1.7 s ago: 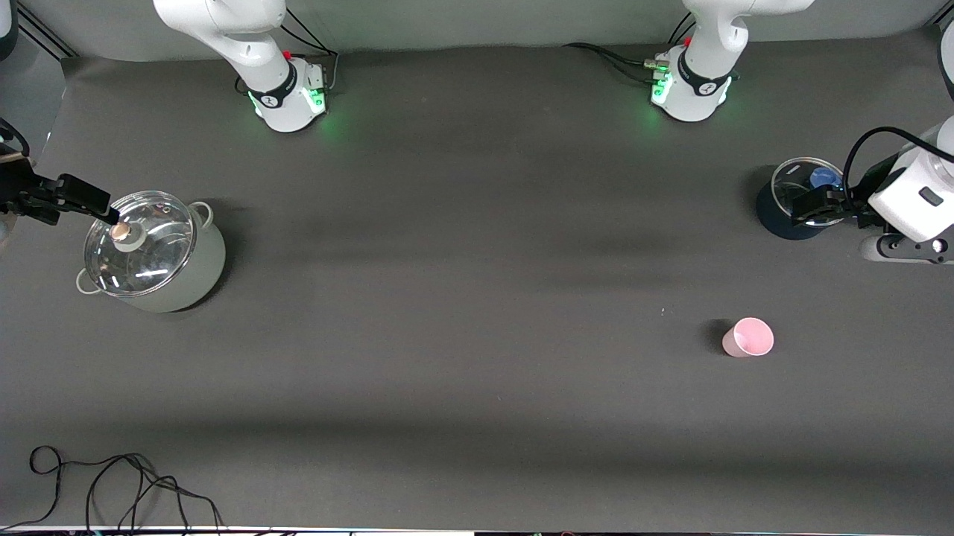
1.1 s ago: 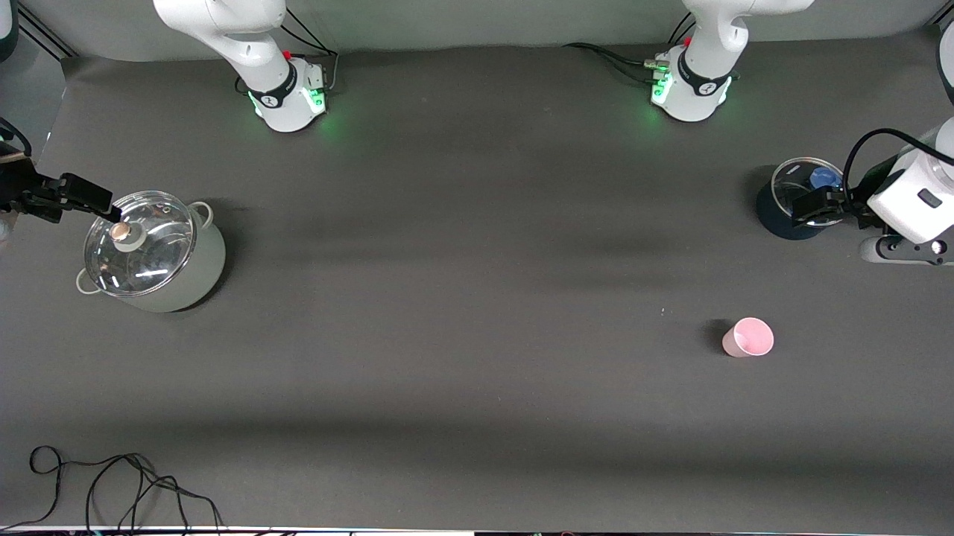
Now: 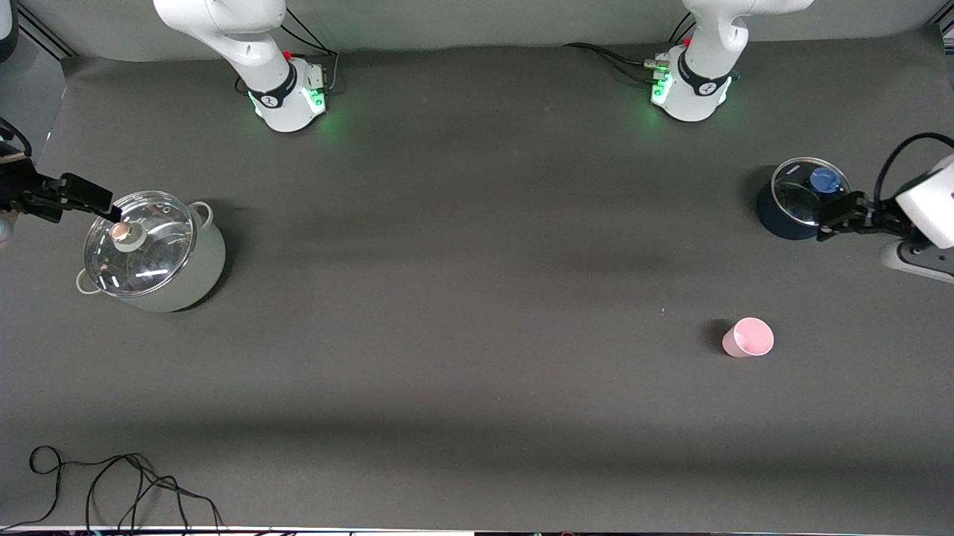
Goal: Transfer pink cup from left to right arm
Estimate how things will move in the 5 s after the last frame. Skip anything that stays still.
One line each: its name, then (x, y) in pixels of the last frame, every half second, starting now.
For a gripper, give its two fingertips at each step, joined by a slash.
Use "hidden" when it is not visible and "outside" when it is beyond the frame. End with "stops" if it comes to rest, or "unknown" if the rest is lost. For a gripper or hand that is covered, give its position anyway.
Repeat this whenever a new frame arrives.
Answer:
robot's left gripper: (823, 237)/(889, 254) (868, 262)/(923, 299) (897, 275)/(935, 321) (883, 288)/(907, 335) (834, 302)/(853, 346) (796, 302)/(815, 341) (773, 308)/(793, 345) (749, 310)/(766, 348) (733, 320)/(751, 358) (725, 327)/(741, 361) (725, 334)/(738, 360)

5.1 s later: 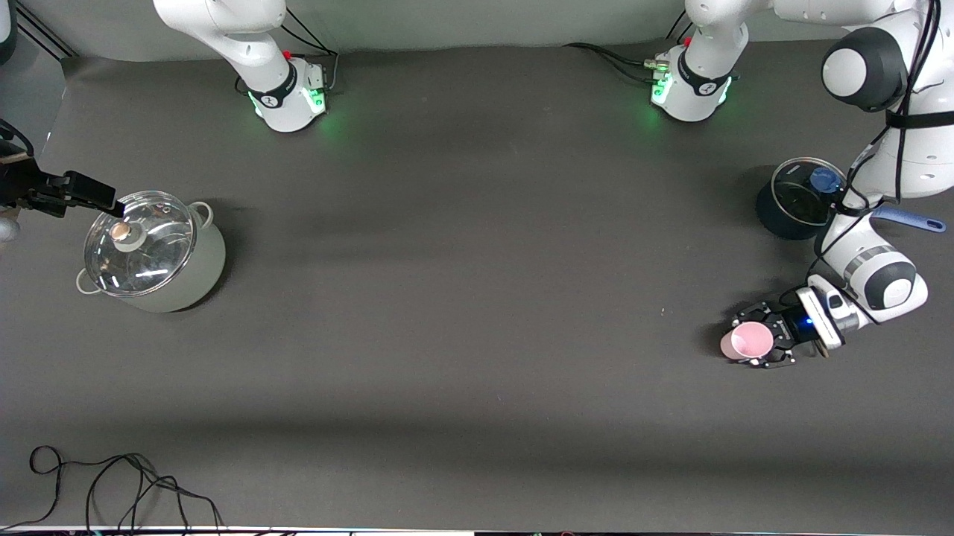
pink cup: (747, 341) (717, 362) (656, 353) (564, 294) (487, 242) (449, 210) (412, 177) stops
robot's left gripper: (724, 336)/(737, 363) (693, 351)/(703, 380) (641, 345)/(649, 378) (554, 304)/(562, 340) (459, 221)/(466, 258) (408, 178)/(413, 212) stops
robot's right gripper: (66, 212)/(120, 212) (63, 212)/(118, 212) (60, 210)/(114, 212) (59, 209)/(113, 209) (59, 209)/(113, 209) (59, 208)/(113, 209) (108, 192)/(147, 214) (211, 160)/(234, 204) (292, 131)/(310, 181) (334, 119)/(357, 168) (374, 132)/(402, 177)

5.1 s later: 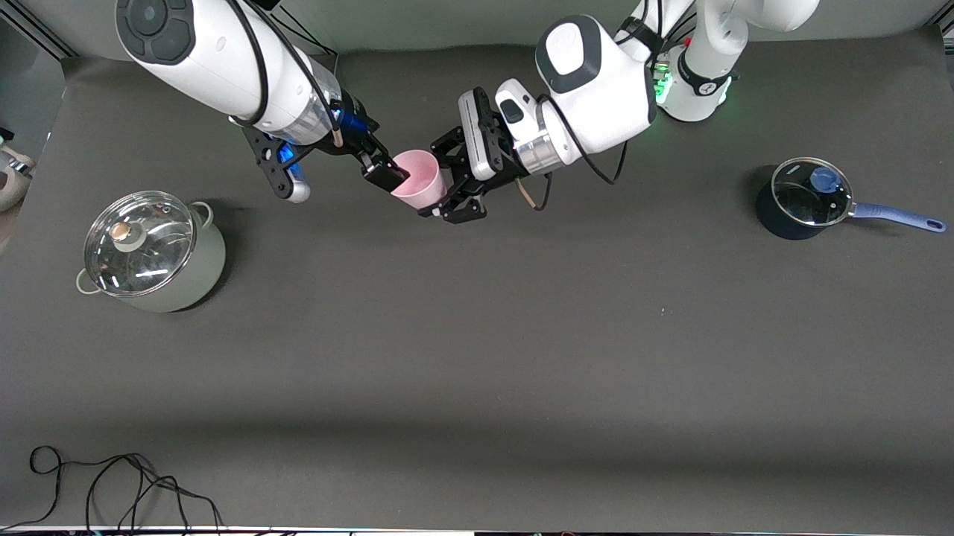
pink cup: (416, 179) (417, 179) (416, 179) (412, 181) (362, 202) (231, 220) (216, 250) (245, 279) (271, 291) (281, 290) (279, 289)
robot's left gripper: (412, 178)/(418, 213) (413, 179)/(419, 214) (411, 177)/(417, 212) (413, 178)/(419, 215) (451, 205)/(465, 255) (544, 217)/(551, 269) (681, 210)/(698, 255) (749, 217)/(791, 248) (783, 226)/(842, 230) (794, 238)/(853, 237) (793, 240)/(853, 239)
robot's right gripper: (376, 132)/(404, 177) (388, 148)/(408, 180) (401, 165)/(403, 169) (399, 168)/(402, 171) (361, 184)/(363, 186) (217, 206)/(219, 207) (194, 241)/(195, 241) (227, 274)/(229, 275) (256, 286)/(258, 286) (260, 288)/(271, 294) (197, 262)/(236, 275)

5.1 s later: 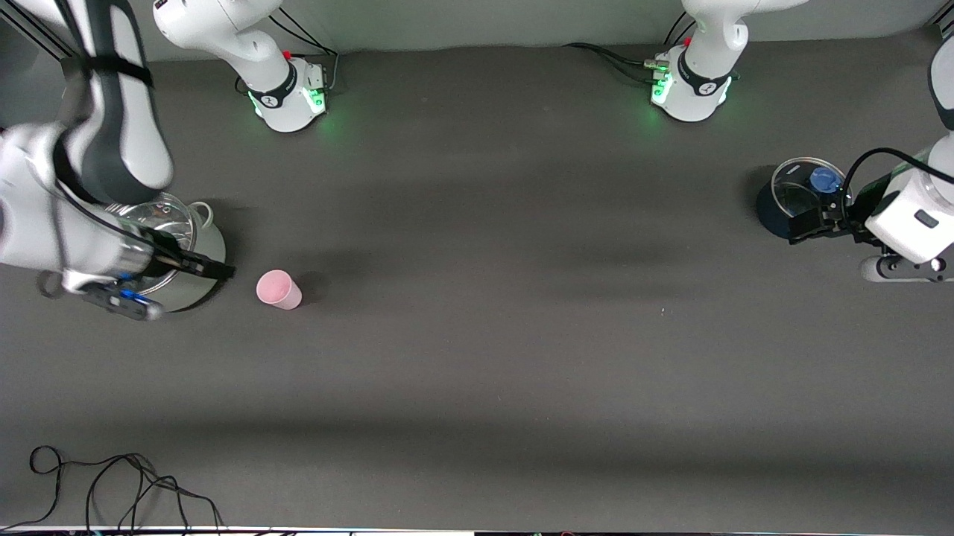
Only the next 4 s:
robot's right gripper: (189, 256)/(229, 270) (136, 215)/(185, 232) (100, 217)/(152, 234) (90, 223)/(146, 231) (69, 225)/(124, 234) (43, 220)/(97, 219) (48, 217)/(108, 212) (55, 228)/(116, 222) (62, 247)/(123, 241)

